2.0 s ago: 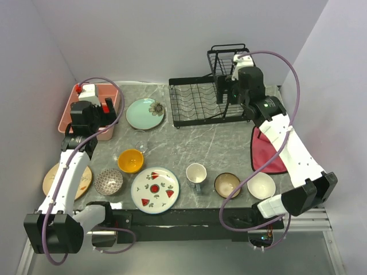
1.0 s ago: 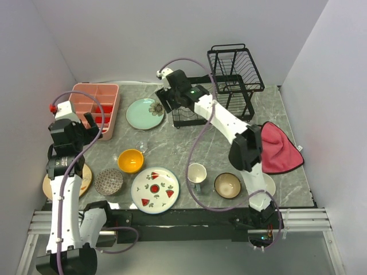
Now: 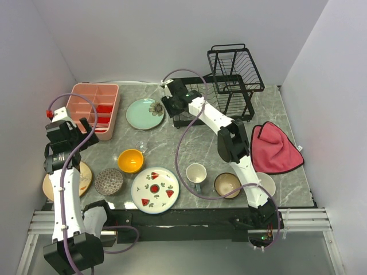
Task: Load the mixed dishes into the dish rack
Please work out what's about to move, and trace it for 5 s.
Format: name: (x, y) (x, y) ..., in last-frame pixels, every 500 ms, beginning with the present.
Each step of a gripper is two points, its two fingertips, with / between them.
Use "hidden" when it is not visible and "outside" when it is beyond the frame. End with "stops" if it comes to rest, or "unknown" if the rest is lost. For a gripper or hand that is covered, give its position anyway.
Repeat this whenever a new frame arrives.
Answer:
black wire dish rack: (217, 90) (221, 95) (224, 100) (226, 105) (226, 105) (224, 113) (217, 112) (208, 107) (209, 105) stops
robot's left gripper: (73, 144)/(93, 134) (74, 143)/(95, 134) (79, 142)/(100, 135) (84, 138)/(105, 133) (84, 138)/(105, 134) (86, 137)/(107, 135) (88, 137)/(109, 135) (89, 140)/(110, 138) (92, 140)/(112, 138) (90, 129)/(112, 131) (119, 119)/(137, 131)
robot's right gripper: (170, 115)/(177, 111) (172, 114)/(173, 114) (191, 137)/(192, 136) (200, 155)/(205, 147) (193, 143)/(194, 142) (204, 157)/(205, 157) (211, 162)/(211, 162) (213, 153)/(213, 153) (217, 150)/(217, 149) (217, 150)/(216, 140) (214, 122)/(229, 110)

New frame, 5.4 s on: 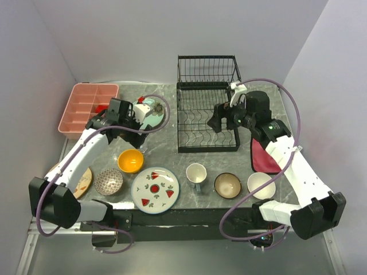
clear drinking glass: (140, 141) (140, 141) (140, 141) (140, 141) (140, 141) (144, 126) (150, 127) (169, 128) (177, 123) (181, 122) (186, 123)
robot's left gripper: (128, 130)/(143, 142) (135, 132)/(146, 142) (137, 135)/(145, 142) (142, 136)/(150, 142) (142, 141)/(147, 146) (146, 141)/(146, 141) (151, 139)/(151, 139) (168, 139)/(168, 139) (177, 135)/(177, 135) (181, 134)/(181, 134) (186, 134)/(186, 135)
robot's right gripper: (208, 122)/(224, 116) (208, 121)/(224, 114) (211, 120)/(228, 112) (212, 122)/(229, 114) (213, 122)/(230, 115) (212, 122)/(228, 118) (206, 122)/(217, 124) (201, 119)/(206, 129) (196, 116)/(199, 130) (188, 114)/(192, 129) (184, 113)/(187, 128)

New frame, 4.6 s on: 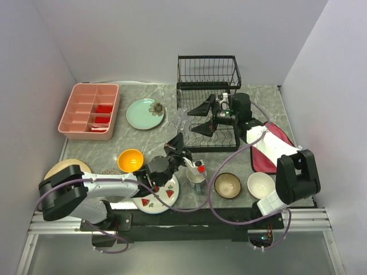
clear drinking glass: (182, 121) (187, 123) (190, 127) (204, 131) (204, 130) (202, 128) (201, 129) (200, 130) (200, 131) (199, 128) (195, 118)
robot's left gripper: (182, 134)/(182, 134) (186, 135)/(186, 135) (184, 128)/(187, 141) (145, 126)/(159, 143) (134, 126)/(148, 142) (130, 126)/(146, 142) (128, 128)/(144, 143) (128, 129)/(144, 144) (123, 127)/(141, 142) (114, 133)/(133, 146) (113, 134)/(132, 146)
robot's right gripper: (188, 114)/(191, 129) (183, 113)/(187, 128) (188, 115)/(192, 125) (196, 121)/(206, 120) (199, 126)/(211, 120) (195, 125)/(208, 120) (192, 126)/(205, 120) (194, 131)/(210, 124) (205, 134)/(206, 133) (204, 142)/(204, 142) (203, 120)/(203, 120)

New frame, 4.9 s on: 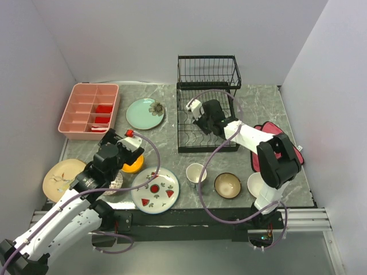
clear drinking glass: (196, 119) (193, 113) (191, 109) (189, 106) (187, 101) stops
robot's left gripper: (113, 134)/(132, 146) (114, 133)/(133, 145) (115, 133)/(134, 145) (113, 132)/(132, 144) (113, 131)/(132, 143) (113, 131)/(132, 143) (140, 133)/(153, 152) (172, 163)/(179, 179) (184, 182)/(197, 193) (189, 187)/(207, 194) (182, 187)/(197, 193)
robot's right gripper: (203, 126)/(203, 126) (200, 118)/(200, 118) (196, 116)/(196, 116) (191, 117)/(191, 117) (188, 116)/(188, 116) (189, 111)/(189, 111) (200, 115)/(206, 106) (228, 141)/(232, 139) (231, 148)/(241, 142) (234, 150)/(245, 144) (234, 149)/(246, 144)

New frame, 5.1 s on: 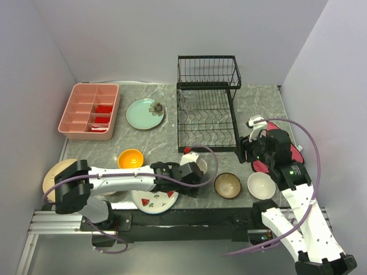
grey-blue mug with white inside: (197, 171) (196, 172) (196, 172) (190, 169) (184, 150) (184, 143) (188, 140) (192, 137) (196, 135) (199, 135) (205, 137)
robot's left gripper: (181, 185)/(197, 191) (186, 183)/(202, 190) (188, 179)/(199, 183) (184, 180)/(186, 181) (173, 155)/(175, 158) (172, 145)/(172, 147) (178, 135)/(179, 137) (181, 137)/(181, 138) (184, 136)/(184, 137) (184, 131)/(185, 140) (148, 129)/(159, 143)
robot's right gripper: (234, 149)/(246, 144) (236, 148)/(248, 144) (239, 147)/(251, 145) (238, 144)/(249, 143) (220, 132)/(229, 135) (209, 119)/(210, 133) (200, 128)/(204, 140) (196, 129)/(199, 140) (194, 128)/(197, 139) (193, 128)/(197, 136) (199, 138)/(209, 133)

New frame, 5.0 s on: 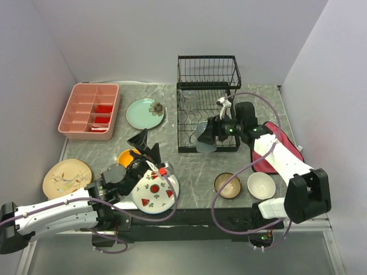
grey-blue mug with white inside: (205, 137) (204, 132) (202, 126) (200, 129) (201, 132) (201, 135) (196, 130) (194, 126) (196, 121) (196, 113) (197, 110)
robot's left gripper: (148, 129)/(159, 143) (145, 132)/(154, 146) (144, 132)/(154, 146) (142, 135)/(152, 149) (142, 135)/(152, 149) (134, 133)/(147, 146) (123, 133)/(139, 147) (123, 134)/(139, 147) (109, 134)/(127, 144) (101, 131)/(121, 140) (101, 133)/(121, 141)
robot's right gripper: (199, 138)/(209, 133) (199, 125)/(213, 119) (195, 127)/(208, 121) (195, 132)/(208, 126) (196, 136)/(211, 130) (209, 145)/(210, 144) (201, 135)/(201, 135) (197, 132)/(197, 132) (190, 124)/(190, 124) (199, 115)/(199, 115) (184, 116)/(184, 116)

